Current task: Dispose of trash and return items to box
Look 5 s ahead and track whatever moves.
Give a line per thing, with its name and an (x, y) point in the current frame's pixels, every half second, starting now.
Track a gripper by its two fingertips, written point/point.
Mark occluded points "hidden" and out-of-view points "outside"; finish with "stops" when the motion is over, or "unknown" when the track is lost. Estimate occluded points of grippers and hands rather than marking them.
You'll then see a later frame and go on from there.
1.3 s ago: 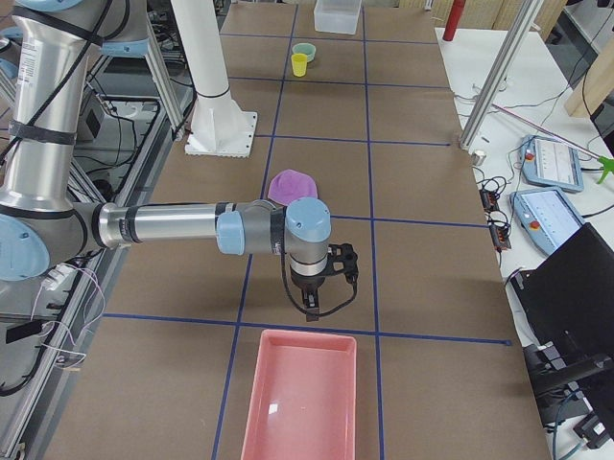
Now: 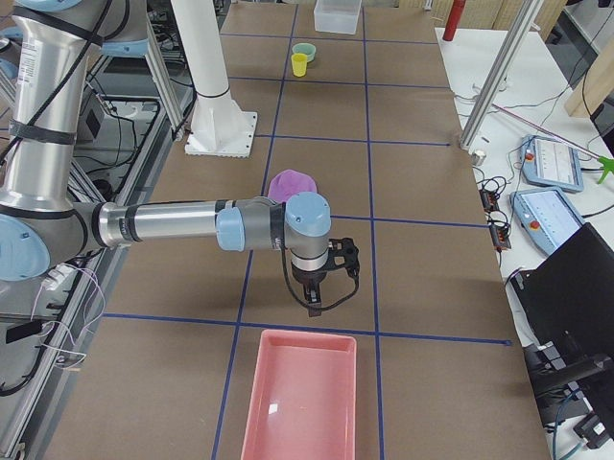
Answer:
yellow cup: (299, 64) (299, 64) (299, 64) (299, 64) (299, 64) (299, 64) (299, 64) (299, 64) (299, 64) (299, 57) (303, 40)
robot's left gripper: outside outside outside outside (329, 14)/(325, 19) (319, 40)/(315, 46) (310, 52)/(306, 59) (304, 53)/(299, 59) (301, 58)/(299, 61) (299, 56)/(299, 56) (303, 35)/(303, 35)
robot's right gripper: (308, 280)/(313, 312) (319, 260)/(326, 290) (332, 230)/(344, 259) (333, 212)/(344, 240) (337, 202)/(344, 228) stops

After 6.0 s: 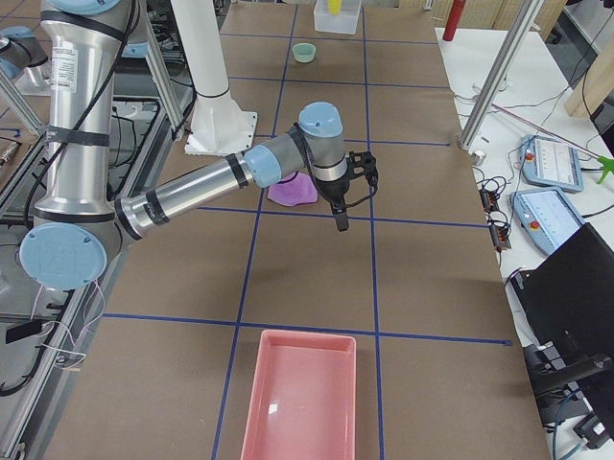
yellow cup: (334, 4) (337, 4) (341, 5) (341, 11) (341, 13) stops
robot's left gripper: (338, 1)/(337, 1) (341, 2)/(341, 2) (342, 1)/(342, 1) (342, 7)/(342, 7) (343, 11)/(341, 12) (350, 1)/(343, 7) outside (326, 10)/(324, 16) (317, 32)/(313, 39) (315, 44)/(311, 50) (312, 48)/(308, 53)

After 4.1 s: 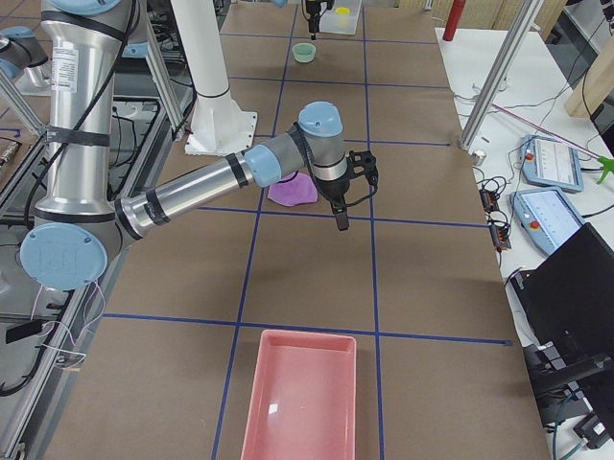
pale green bowl: (304, 52) (305, 53) (306, 54) (308, 49) (309, 37) hidden hidden hidden hidden (340, 6) (341, 7)
robot's left gripper: (317, 35)/(313, 42) (315, 45)/(311, 50) (311, 49)/(308, 53) (308, 52)/(308, 52) (312, 35)/(312, 35) (327, 9)/(327, 9) outside outside outside (344, 5)/(343, 6) outside/(348, 1)

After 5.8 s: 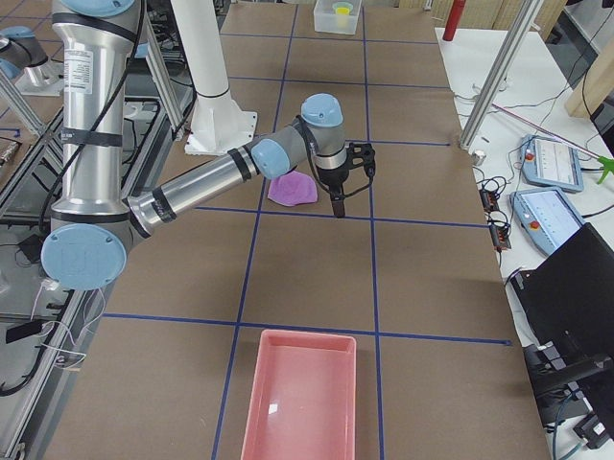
purple cloth: (293, 189) (293, 189) (294, 188) (297, 186) (301, 184) (309, 183) (331, 191) (331, 261) (331, 330) (331, 400) (315, 407)
robot's right gripper: (338, 191)/(341, 216) (326, 177)/(322, 199) (301, 165)/(296, 184) (293, 163)/(290, 176) (295, 174)/(295, 176) (307, 167)/(307, 167) (334, 173)/(334, 174) (349, 225)/(349, 226) (346, 327)/(346, 328) (322, 402)/(323, 403) (293, 396)/(294, 406)

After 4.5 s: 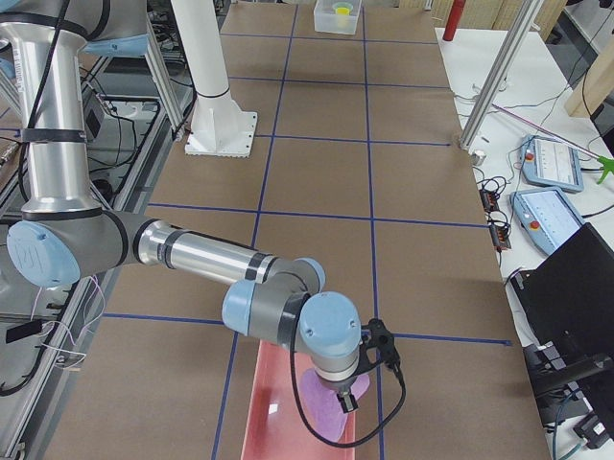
purple cloth: (331, 400) (315, 407) (299, 414) stops
robot's right gripper: (322, 402)/(323, 403) (293, 396)/(294, 406) (334, 332)/(338, 366) (339, 269)/(341, 303) (318, 285)/(316, 320) (314, 294)/(312, 328) (316, 296)/(315, 330) (319, 292)/(320, 326) (320, 287)/(321, 321) (322, 281)/(324, 314) (323, 277)/(325, 310)

